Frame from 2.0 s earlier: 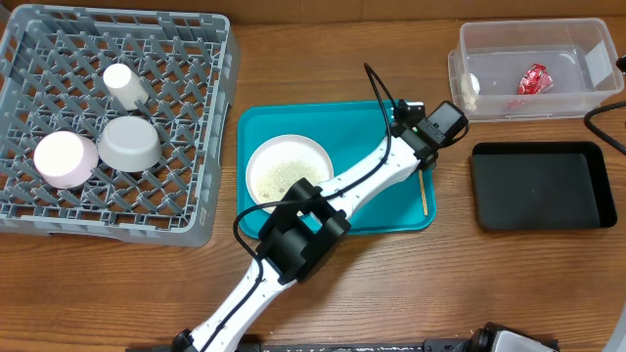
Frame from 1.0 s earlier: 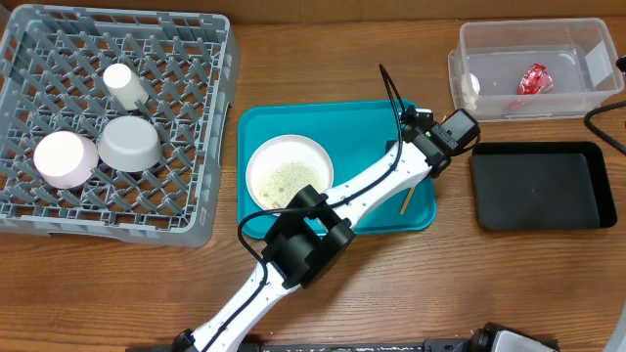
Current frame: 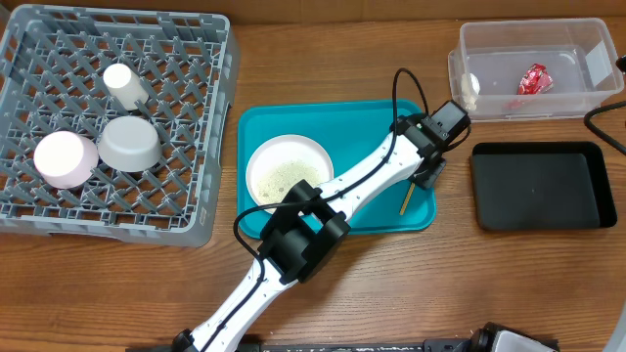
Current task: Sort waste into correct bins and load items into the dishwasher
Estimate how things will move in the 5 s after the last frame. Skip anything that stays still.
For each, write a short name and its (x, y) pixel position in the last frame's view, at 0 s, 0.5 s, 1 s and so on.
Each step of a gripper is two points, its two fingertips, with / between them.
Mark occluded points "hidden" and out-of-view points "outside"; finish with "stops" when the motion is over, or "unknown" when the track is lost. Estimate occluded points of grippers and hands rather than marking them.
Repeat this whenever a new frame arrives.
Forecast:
wooden chopstick: (423, 165) (419, 163) (401, 128) hidden hidden (179, 86) (193, 85) (202, 87) (200, 91) (200, 98) (202, 110)
robot's left gripper: (404, 164)/(423, 175) (413, 169)/(414, 170) (393, 127)/(394, 128) (229, 69)/(230, 69) (178, 107)/(179, 107) (184, 94)/(184, 94) (196, 80)/(197, 80) (205, 97)/(206, 97) (201, 98)/(201, 98) (179, 100)/(221, 97) (179, 91)/(222, 80)

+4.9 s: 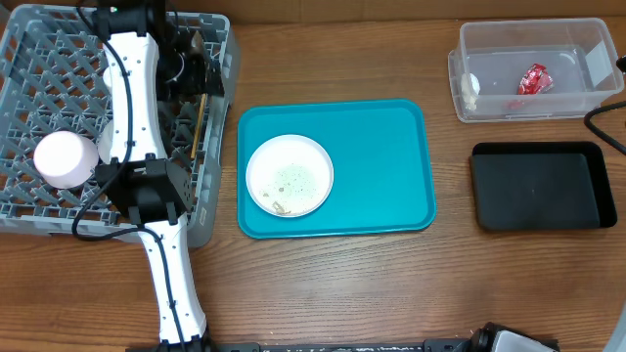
white plate: (290, 175) (290, 175) (290, 175) (290, 175) (290, 175) (291, 175) (294, 175) (316, 173) (342, 171) (347, 171) (347, 171)
rice with food scraps: (291, 184) (291, 184) (291, 184) (291, 184) (291, 184) (293, 184) (296, 184) (317, 183) (342, 181) (347, 181) (347, 181)
robot's left gripper: (181, 97)/(224, 90) (131, 88)/(175, 70) (108, 95)/(152, 74) stops
robot's right gripper: outside outside outside (556, 42)/(589, 84) (354, 146)/(378, 153) (321, 163)/(321, 163) (332, 170)/(332, 170) (345, 174)/(345, 174) (391, 170)/(391, 170) (288, 151)/(333, 145) (285, 179)/(313, 171)

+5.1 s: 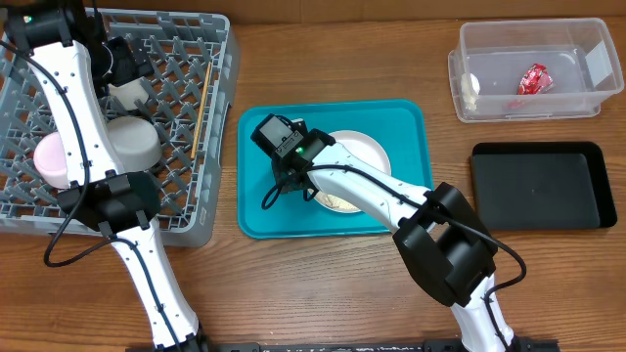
white plate: (347, 171) (349, 172) (352, 174) (355, 171) (366, 165) (393, 159) (443, 146) (515, 133) (550, 149) (553, 146) (557, 143)
rice with food scraps: (347, 181) (349, 182) (352, 183) (355, 179) (367, 174) (392, 168) (409, 164) hidden (544, 165) (547, 172) (550, 179)
robot's right gripper: (290, 178)/(312, 173) (298, 189)/(313, 185) (311, 186)/(311, 186) (313, 178)/(314, 178) (328, 178)/(328, 178) (349, 174)/(349, 174) (393, 157)/(393, 157) (479, 114)/(479, 114) (520, 108)/(520, 108) (539, 106)/(539, 106) (542, 103)/(542, 103)

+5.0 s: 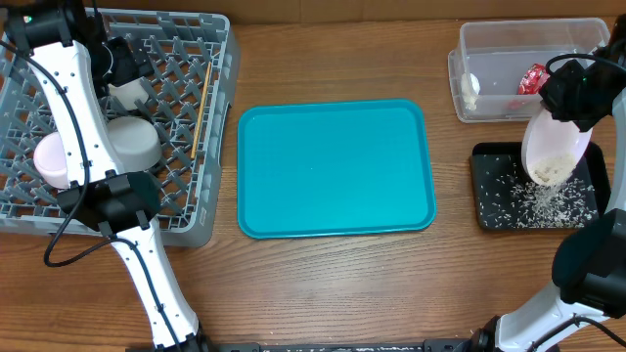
white plate: (557, 143) (549, 141) (556, 145) (558, 145) (561, 146) (565, 148) (562, 151) (551, 145) (498, 143) (435, 141) (372, 140)
rice with food scraps: (550, 179) (541, 186) (546, 193) stops
robot's right gripper: (542, 103)/(542, 103) (543, 101)/(544, 101) (558, 107)/(558, 107) (563, 104)/(563, 104) (567, 111)/(567, 111) (568, 115)/(568, 115) (562, 118)/(562, 119) (551, 118)/(551, 118) (563, 125)/(563, 125) (531, 93)/(531, 93) (354, 127)/(354, 127)

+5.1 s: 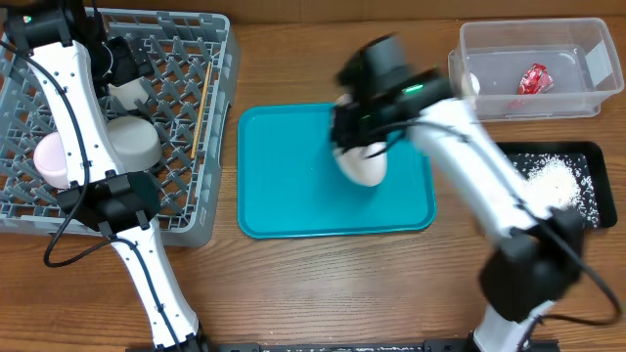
white plate: (359, 140) (294, 174) (294, 174) (294, 174) (294, 174) (294, 174) (294, 174) (294, 174) (294, 174) (295, 175) (306, 136)
robot's left gripper: (107, 95)/(152, 74) (107, 95)/(152, 74) (107, 95)/(152, 74) (107, 95)/(152, 74) (140, 89)/(173, 58) (293, 85)/(328, 68) (351, 151)/(397, 168) (312, 177)/(355, 184) (326, 179)/(358, 185) (333, 186)/(343, 187) (343, 157)/(343, 157)
robot's right gripper: (328, 141)/(328, 141) (239, 192)/(283, 181) (358, 121)/(411, 128) (568, 94)/(611, 138) (618, 106)/outside stops

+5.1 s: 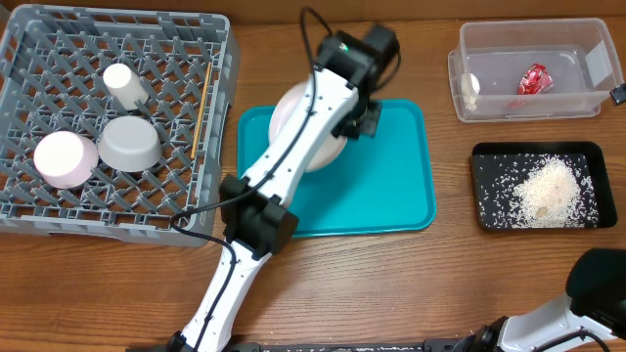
white plate: (308, 126) (264, 70) (236, 42) (211, 40) (212, 46) (203, 41) (205, 52) (209, 69) (209, 74) stops
robot's left gripper: (347, 135)/(347, 135) (288, 75)/(288, 75) (249, 56)/(249, 56) (222, 56)/(222, 56) (219, 64)/(219, 64) (203, 49)/(203, 49) (208, 61)/(208, 61) (204, 67)/(215, 67) (109, 41)/(131, 27) (126, 93)/(190, 109) (172, 268)/(237, 292)

